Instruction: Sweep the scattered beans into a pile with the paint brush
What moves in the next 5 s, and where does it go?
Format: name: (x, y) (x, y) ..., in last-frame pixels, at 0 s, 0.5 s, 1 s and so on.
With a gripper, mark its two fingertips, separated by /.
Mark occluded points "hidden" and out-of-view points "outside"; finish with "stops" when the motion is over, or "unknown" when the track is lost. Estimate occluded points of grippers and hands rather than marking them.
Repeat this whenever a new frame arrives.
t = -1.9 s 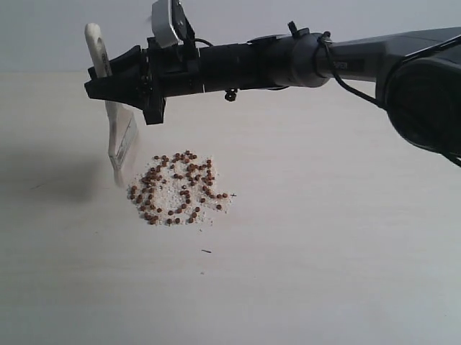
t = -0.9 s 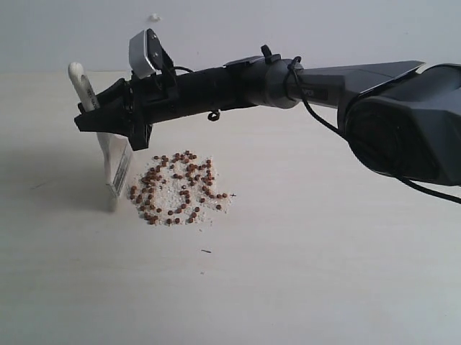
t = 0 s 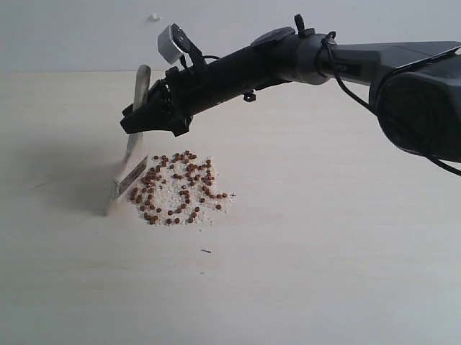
wooden paint brush: (130, 152) (109, 149) (110, 150) (111, 152) (117, 155) (127, 127) (138, 99) (151, 111) (162, 122) (173, 107) (183, 87)
robot's right gripper: (123, 130)/(125, 120) (104, 123)/(108, 112) (113, 106)/(117, 94) (80, 124)/(81, 108) (97, 143)/(98, 127) (144, 130)/(145, 118) (126, 82)/(132, 69) (138, 91)/(147, 81) (152, 102)/(160, 92) (155, 96)/(164, 87) (158, 58)/(171, 50)

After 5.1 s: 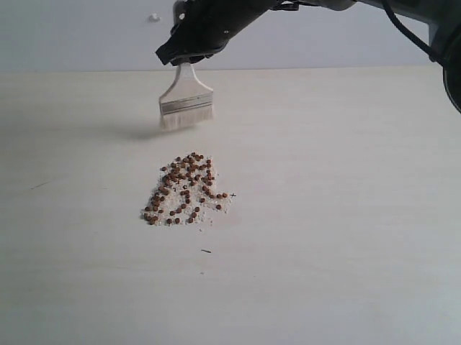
wooden paint brush: (185, 83) (197, 97) (192, 115) (185, 114) (179, 113) (175, 114) (172, 116) (180, 112) (203, 97) (222, 89) (226, 102)
robot's right gripper: (171, 58)/(184, 51) (184, 69)/(199, 65) (177, 89)/(192, 84) (174, 73)/(190, 69) (167, 69)/(182, 63) (155, 101)/(169, 94) (156, 104)/(170, 97) (163, 84)/(178, 77) (187, 64)/(205, 59) (223, 55)/(242, 51) (242, 46)/(261, 45)

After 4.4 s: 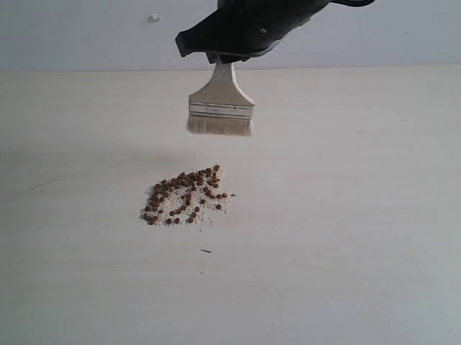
wooden paint brush: (221, 86) (225, 99) (230, 112) (242, 115) (247, 122) (231, 137) (223, 142) (239, 129) (231, 108) (224, 97) (225, 123)
robot's right gripper: (208, 54)/(227, 49) (243, 48)/(262, 46) (241, 84)/(258, 85) (232, 79)/(251, 79) (237, 77)/(256, 77) (215, 110)/(233, 109) (215, 113)/(222, 112) (230, 94)/(237, 92) (205, 65)/(212, 62) (209, 72)/(214, 67) (210, 102)/(215, 97)

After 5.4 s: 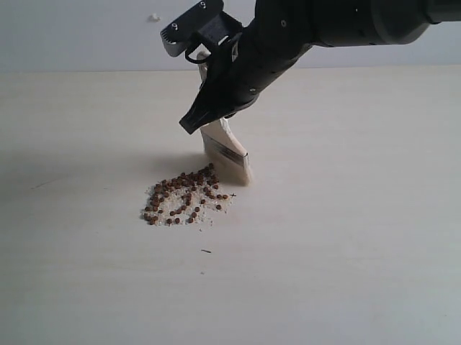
wooden paint brush: (223, 133) (223, 111) (219, 126) (214, 136) (208, 126) (202, 117) (189, 108) (176, 122) (175, 135) (178, 137) (202, 104)
robot's right gripper: (207, 108)/(212, 103) (209, 91)/(214, 86) (213, 107)/(218, 103) (203, 124)/(208, 120) (188, 128)/(193, 124) (188, 94)/(193, 90) (184, 86)/(187, 79) (161, 109)/(162, 103) (166, 137)/(166, 131) (163, 128)/(163, 122) (185, 82)/(189, 77)

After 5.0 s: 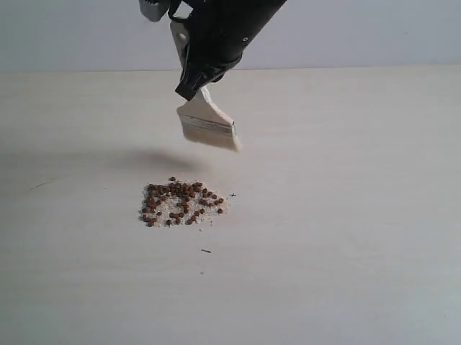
wooden paint brush: (202, 104) (241, 126) (251, 129) (238, 144) (224, 159) (219, 159) (219, 147) (294, 74) (304, 38) (282, 35) (274, 35)
robot's right gripper: (185, 82)/(189, 77) (237, 91)/(245, 90) (240, 94)/(249, 92) (226, 123)/(235, 122) (204, 133)/(213, 133) (198, 132)/(206, 132) (212, 116)/(220, 116) (259, 47)/(269, 43) outside outside outside

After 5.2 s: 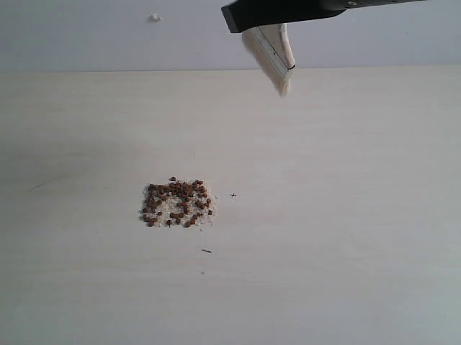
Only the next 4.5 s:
wooden paint brush: (270, 33) (261, 29) (176, 76) (150, 97) (98, 122) (75, 159) (60, 168) (99, 152) (173, 123) (246, 93)
robot's right gripper: outside outside (167, 39)/(176, 37) (153, 65)/(161, 64) (98, 73)/(105, 72) (88, 114)/(95, 114) (61, 114)/(67, 115) (116, 65)/(120, 67) (251, 43)/(253, 47) (283, 51)/(285, 54)

